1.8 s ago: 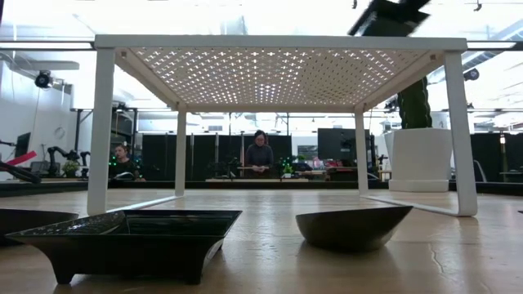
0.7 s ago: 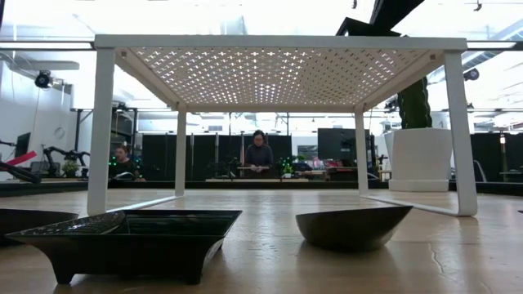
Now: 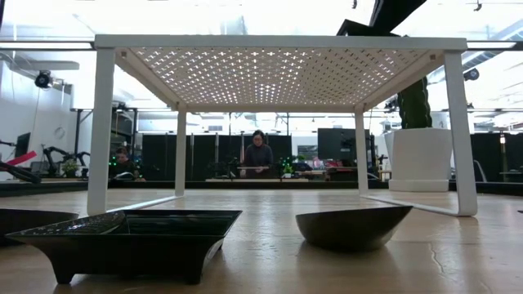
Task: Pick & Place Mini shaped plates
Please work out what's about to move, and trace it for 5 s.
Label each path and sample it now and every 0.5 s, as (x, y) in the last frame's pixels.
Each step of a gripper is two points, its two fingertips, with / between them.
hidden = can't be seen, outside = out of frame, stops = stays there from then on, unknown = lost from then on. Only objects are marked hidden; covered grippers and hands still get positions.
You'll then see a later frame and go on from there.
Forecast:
robot's right gripper: (371, 43)/(371, 43) (369, 44)/(367, 45) (376, 20)/(372, 23) outside outside outside outside outside outside outside outside

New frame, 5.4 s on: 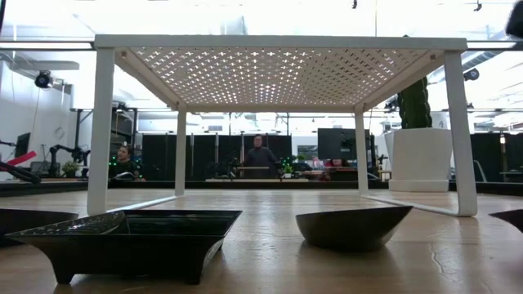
black square footed mini plate: (519, 222) (508, 131) hidden (333, 1) (345, 9) (365, 22) (364, 36) (362, 40) hidden hidden hidden
robot's right gripper: outside outside outside outside outside (380, 13)/(380, 13) (371, 31)/(371, 31) (371, 37)/(371, 37) (369, 36)/(369, 36) (365, 28)/(361, 25) outside

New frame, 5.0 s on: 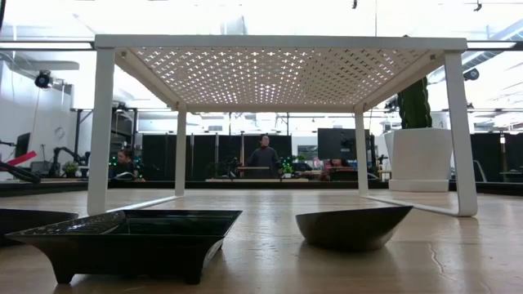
black square footed mini plate: (132, 243) (132, 243) (132, 243) (132, 243) (132, 243) (145, 240) (168, 203) (178, 154) hidden hidden hidden
robot's left gripper: outside outside (195, 10)/outside (159, 80)/(65, 51) (155, 190)/(72, 232) (137, 216)/(96, 242) (121, 226)/(120, 226) outside outside outside outside

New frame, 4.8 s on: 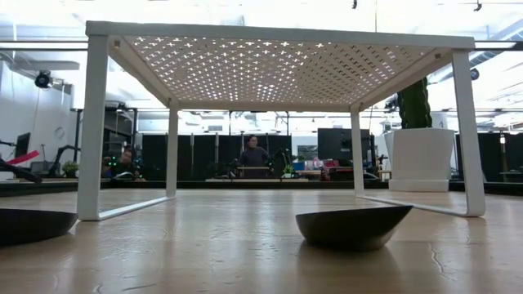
black square footed mini plate: hidden hidden hidden hidden (352, 7) (362, 21) (373, 36) (363, 29) (361, 38) hidden hidden
robot's right gripper: outside outside outside outside outside outside (373, 33)/(373, 32) (368, 24)/(368, 24) (361, 36)/(361, 36) (362, 36)/(358, 33) outside

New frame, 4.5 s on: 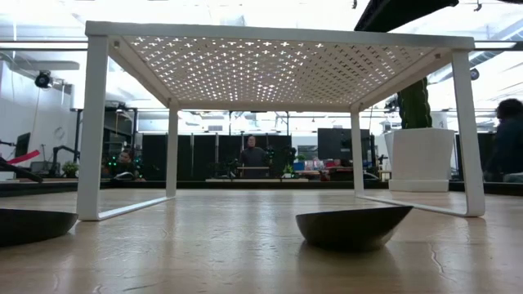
robot's right gripper: (362, 36)/(358, 33) outside outside outside outside outside outside outside outside outside outside

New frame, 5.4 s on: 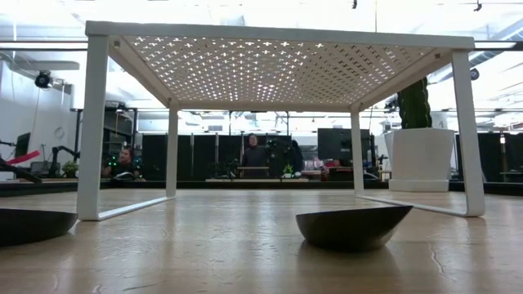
black square footed mini plate: hidden hidden hidden hidden hidden hidden hidden (343, 3) (350, 17) (353, 29) (352, 33)
robot's right gripper: outside outside outside outside outside outside outside outside (359, 10)/(359, 10) (354, 18)/(354, 18) (352, 27)/(352, 27)

